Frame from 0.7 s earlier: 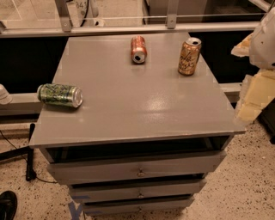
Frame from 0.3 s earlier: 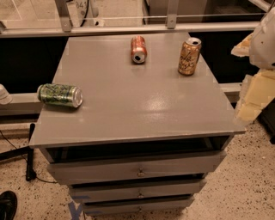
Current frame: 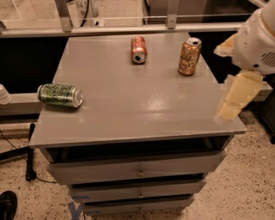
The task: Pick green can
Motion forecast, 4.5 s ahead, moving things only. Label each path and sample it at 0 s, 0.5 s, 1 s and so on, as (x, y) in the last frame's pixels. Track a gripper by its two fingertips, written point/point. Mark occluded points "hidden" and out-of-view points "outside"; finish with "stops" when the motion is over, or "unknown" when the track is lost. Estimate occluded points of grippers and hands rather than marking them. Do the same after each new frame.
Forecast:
green can: (60, 95) (60, 95) (60, 95) (60, 95) (60, 95) (60, 95) (60, 95) (64, 91) (67, 86) (69, 82)
robot gripper: (218, 121)/(215, 52) (163, 115)/(169, 50) (128, 114)/(137, 53) (102, 114)/(113, 59) (87, 114)/(100, 64) (75, 113)/(92, 68) (64, 112)/(85, 72) (66, 102)/(82, 72) (68, 92)/(79, 72) (69, 85)/(76, 72)

